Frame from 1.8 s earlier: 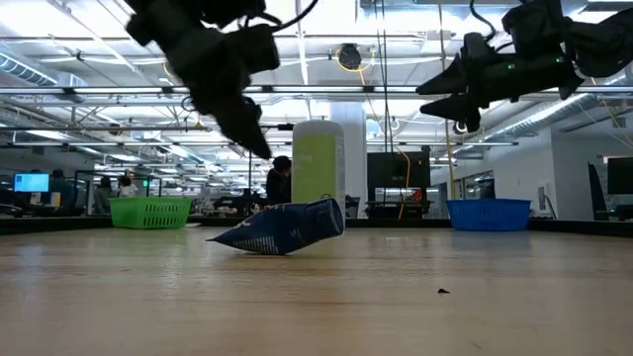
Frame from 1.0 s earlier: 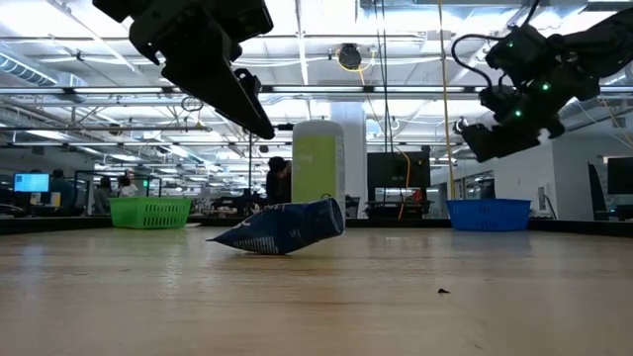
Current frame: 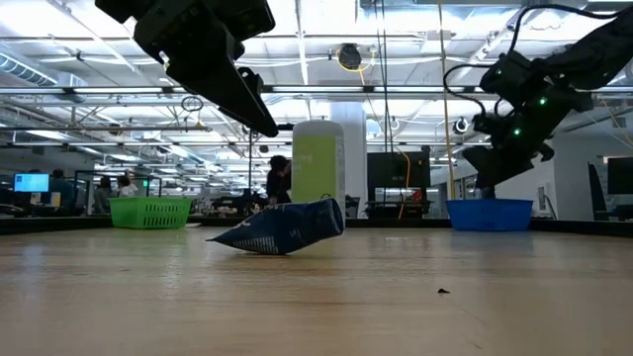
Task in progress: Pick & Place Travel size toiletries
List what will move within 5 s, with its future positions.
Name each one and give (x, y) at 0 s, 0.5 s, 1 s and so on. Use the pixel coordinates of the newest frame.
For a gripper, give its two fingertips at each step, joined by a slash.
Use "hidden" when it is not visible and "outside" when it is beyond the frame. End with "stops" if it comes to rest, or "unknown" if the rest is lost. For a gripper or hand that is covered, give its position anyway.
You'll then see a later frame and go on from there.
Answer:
dark gray toiletry tube: (489, 203) (490, 201) (487, 202) (489, 200) (489, 200) (487, 200) (484, 203) (477, 209) hidden hidden hidden
robot's left gripper: (279, 134)/(266, 122) (280, 136)/(268, 123) (280, 136)/(268, 123) (281, 135)/(268, 123) (282, 137)/(271, 125) (284, 135)/(275, 123) (285, 134)/(275, 123) (285, 133)/(276, 122) (285, 134)/(275, 122) (279, 211)/(257, 217) (281, 211)/(257, 211)
robot's right gripper: (484, 180)/(496, 178) (498, 174)/(511, 170) (468, 190)/(480, 192) (469, 150)/(477, 150) (505, 167)/(505, 167) (488, 185)/(488, 185) (495, 159)/(495, 159) (477, 182)/(477, 182) (435, 151)/(435, 151) (388, 47)/(387, 58) outside/(384, 26)

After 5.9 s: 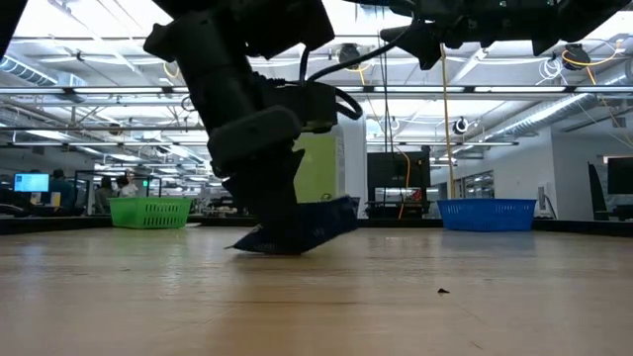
dark blue toiletry tube: (298, 227) (281, 190) (266, 129) (251, 52) (279, 41) (312, 50) (322, 54) (322, 55) (323, 55) (331, 57) (370, 91)
robot's left gripper: (290, 242)/(300, 253) (284, 211)/(285, 214) (269, 122)/(268, 122) (263, 74)/(262, 73) (274, 38)/(274, 38) (325, 49)/(324, 48) (329, 57)/(328, 56) (329, 60)/(328, 57) (330, 62)/(329, 59) (331, 66)/(326, 45) (278, 82)/(279, 52)
robot's right gripper: (390, 9)/(383, 34) outside/(393, 21) (404, 20)/(399, 39) (400, 64)/(396, 83) (411, 76)/(408, 95) (377, 50)/(374, 74) (330, 41)/(330, 65) (327, 36)/(326, 56) (328, 37)/(327, 44) (332, 34)/(331, 40) (363, 80)/(365, 84)

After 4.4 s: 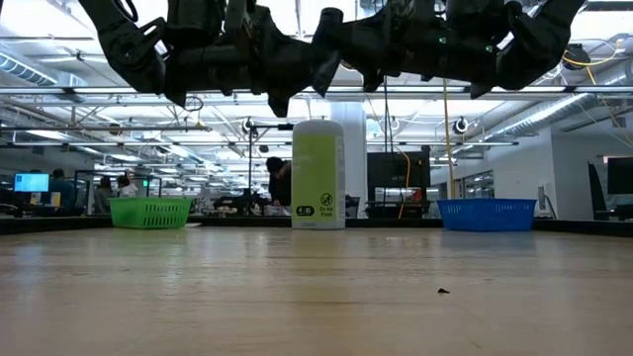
dark blue toiletry tube: (326, 51) (350, 78) (440, 142) (483, 186) (489, 193) (492, 205) (493, 206) (498, 208) (507, 209) hidden hidden
robot's left gripper: (332, 67)/(329, 54) (298, 65)/(293, 29) (235, 107)/(243, 89) (237, 120)/(246, 103) stops
robot's right gripper: (330, 35)/(329, 42) (350, 66)/(351, 71) (441, 133)/(446, 133) (475, 169)/(481, 169) (479, 172)/(490, 172) (453, 149)/(467, 154) (460, 172)/(472, 178) (484, 184)/(485, 184) (504, 173)/(504, 173) (536, 164)/(536, 164) (536, 180)/(536, 180)

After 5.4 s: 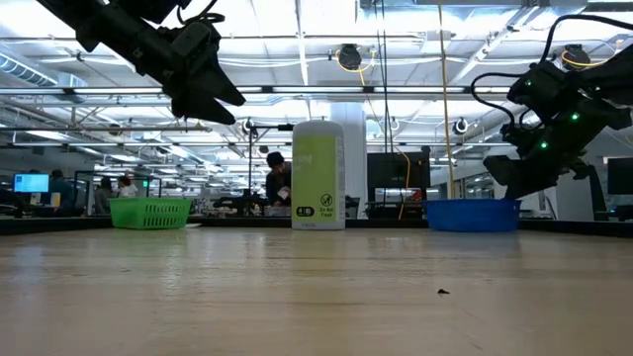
robot's left gripper: (237, 120)/(246, 103) (239, 118)/(246, 100) (219, 50)/(205, 20) (168, 57)/(138, 21) (163, 91)/(141, 63) (162, 92)/(132, 66) stops
robot's right gripper: (514, 189)/(514, 189) (497, 166)/(497, 166) (447, 91)/(447, 91) (475, 23)/(475, 23) (519, 6)/(519, 6) (524, 25)/(524, 25) (503, 83)/(503, 83) stops

